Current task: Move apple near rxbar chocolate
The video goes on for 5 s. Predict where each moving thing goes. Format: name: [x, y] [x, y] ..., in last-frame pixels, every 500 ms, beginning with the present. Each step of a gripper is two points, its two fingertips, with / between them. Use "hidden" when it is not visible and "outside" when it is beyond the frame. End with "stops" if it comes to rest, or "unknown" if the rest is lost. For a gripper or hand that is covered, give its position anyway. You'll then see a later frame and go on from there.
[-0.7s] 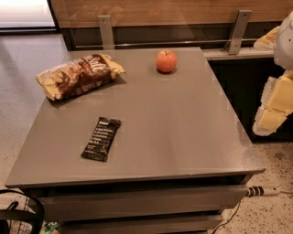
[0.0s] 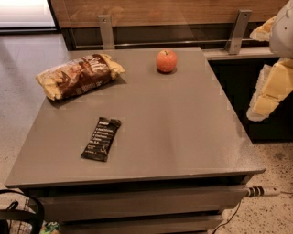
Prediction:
robot gripper: [252, 117]/[251, 35] [236, 82]/[247, 12] [216, 62]/[233, 5] [200, 54]/[221, 6] [198, 55]/[219, 8] [186, 56]/[208, 18] [176, 61]/[197, 28] [169, 65]/[188, 36] [163, 68]/[180, 42] [158, 69]/[170, 48] [157, 66]/[164, 51]

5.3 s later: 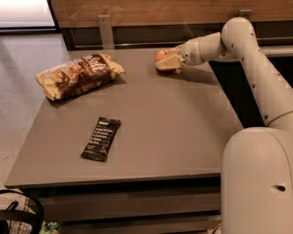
red apple: [165, 61] [164, 60] [163, 58] [163, 57] [162, 65] [159, 81] [151, 97] [141, 107] [131, 113] stops
robot gripper: [157, 66]/[163, 51] [156, 65]/[162, 50] [155, 63]/[162, 48] [155, 63]/[161, 47] [154, 71]/[160, 53] [152, 90]/[157, 69] [145, 109]/[146, 84] [137, 120]/[135, 94] [128, 125]/[124, 99] [127, 126]/[123, 100] [129, 130]/[122, 99]

